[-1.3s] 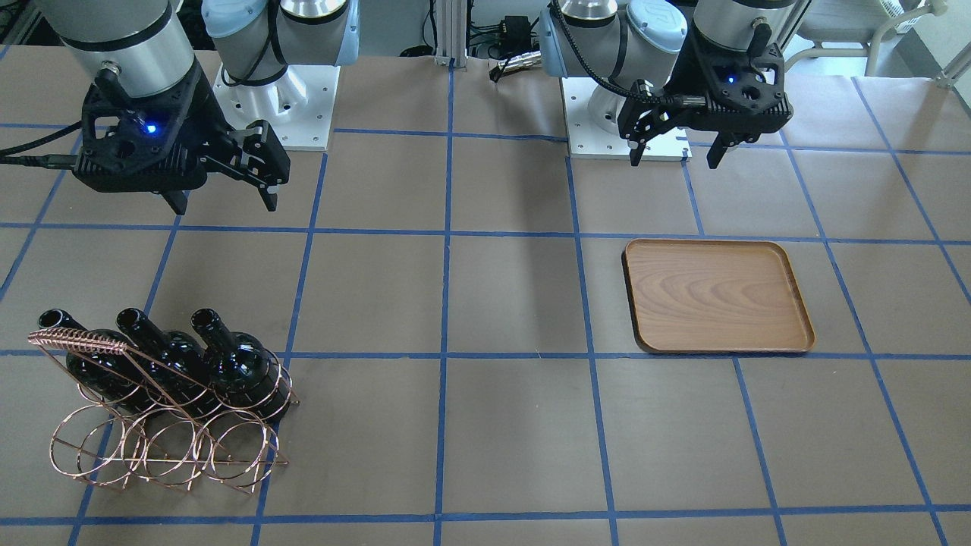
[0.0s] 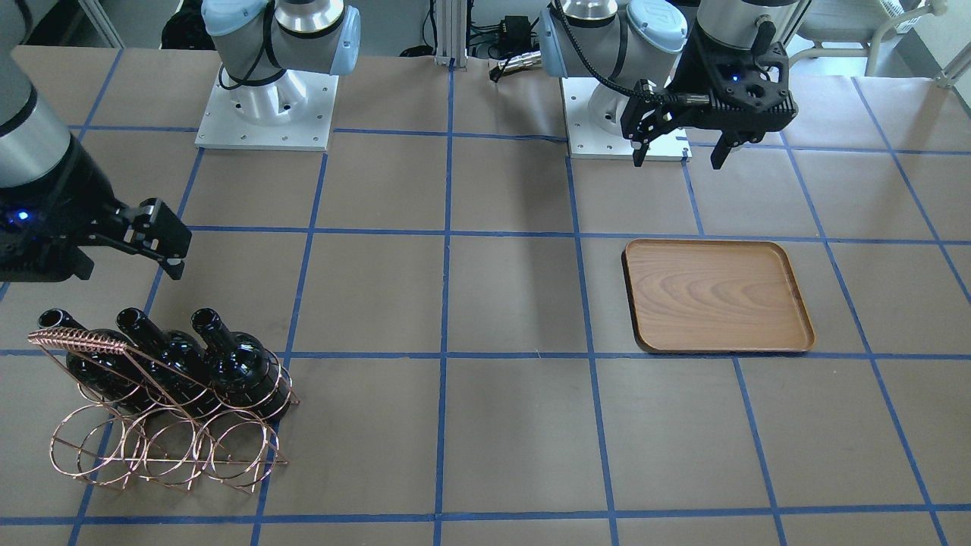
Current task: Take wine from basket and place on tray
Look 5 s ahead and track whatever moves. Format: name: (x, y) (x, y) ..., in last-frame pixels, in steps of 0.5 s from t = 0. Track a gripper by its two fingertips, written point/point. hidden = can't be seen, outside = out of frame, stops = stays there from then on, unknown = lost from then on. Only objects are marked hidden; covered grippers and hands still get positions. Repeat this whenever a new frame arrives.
dark wine bottle: (173, 364) (173, 364) (173, 364) (173, 364) (215, 322) (261, 277) (313, 243) (405, 264) (473, 256) (534, 240) (552, 230)
robot's left gripper: (710, 166)/(639, 163) (710, 166)/(638, 163) (709, 166)/(637, 164) (708, 167)/(637, 164) (714, 167)/(642, 165) (720, 167)/(648, 165) (736, 166)/(664, 166) (815, 167)/(744, 170) (840, 163)/(771, 164) (841, 158)/(772, 160) (849, 156)/(779, 158)
robot's right gripper: (178, 272)/(94, 271) (170, 317)/(91, 315) (171, 335)/(113, 334) (150, 333)/(122, 333) (115, 269)/(83, 268) (182, 201)/(151, 200) (314, 193)/(286, 190) (420, 218)/(395, 213) (492, 231)/(470, 225) (557, 202)/(535, 196) (586, 174)/(565, 168)

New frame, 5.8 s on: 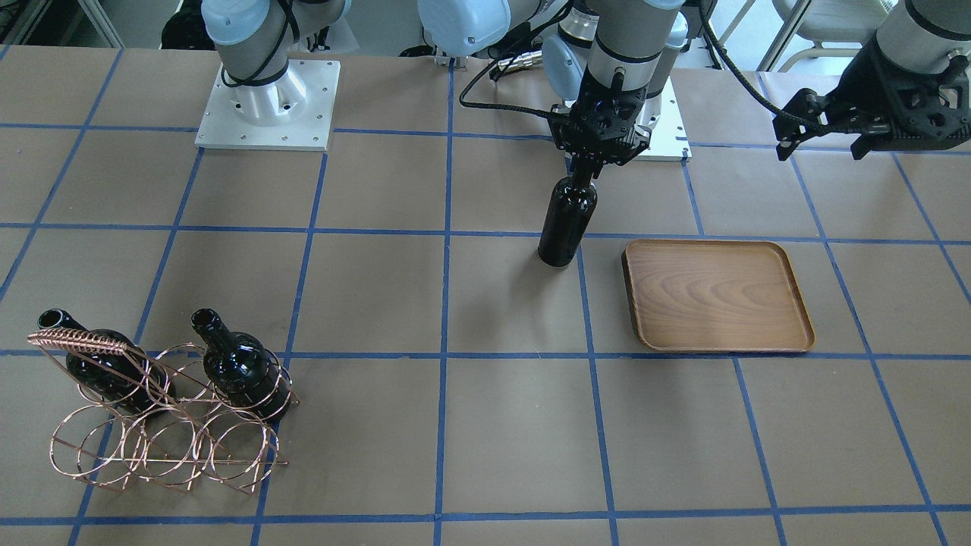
dark wine bottle: (566, 217) (566, 217) (566, 217) (566, 217) (566, 217) (566, 217) (566, 217) (566, 217) (566, 217) (586, 220) (642, 229)
robot's left gripper: (850, 155)/(782, 157) (855, 155)/(787, 157) (833, 164)/(766, 163) (738, 161)/(670, 159) (649, 176)/(586, 170) (619, 182)/(559, 175) (612, 185)/(556, 178) (606, 181)/(559, 174) (602, 178)/(559, 172) (589, 179)/(569, 176) (610, 178)/(589, 176)
robot's right gripper: (592, 174)/(571, 169) (609, 170)/(553, 154) (571, 177)/(507, 164) (418, 200)/(342, 193) (287, 204)/(205, 202) (273, 196)/(190, 195) stops

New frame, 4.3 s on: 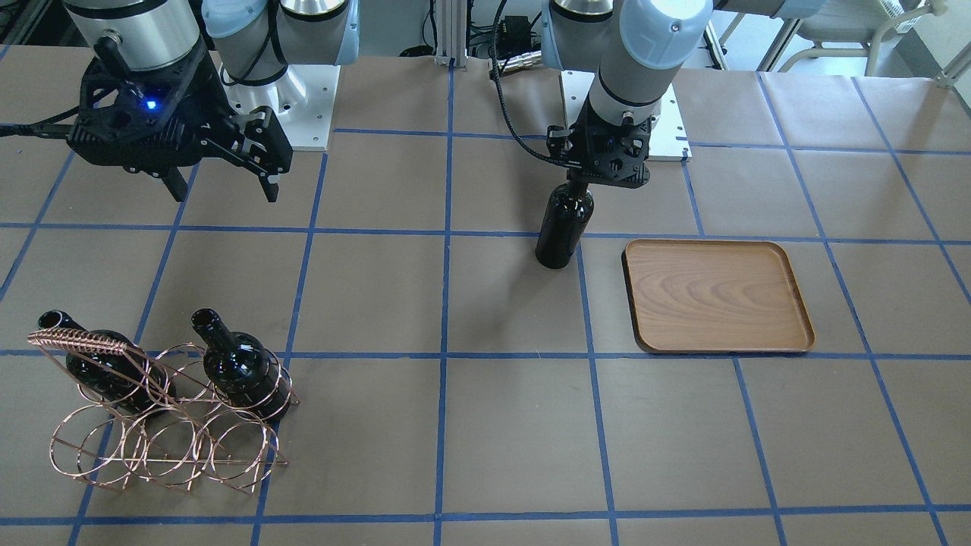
dark wine bottle: (566, 217) (621, 226) (676, 234) (722, 244) (737, 258) (743, 265) stops
robot's left gripper: (593, 178)/(566, 175) (593, 180)/(573, 178) (682, 181)/(659, 178) (772, 195)/(749, 190) (786, 217)/(764, 213) (790, 228)/(768, 223) (795, 227)/(766, 221) (827, 189)/(763, 187) (779, 159)/(712, 164) (722, 175)/(653, 177) (708, 183)/(638, 179)

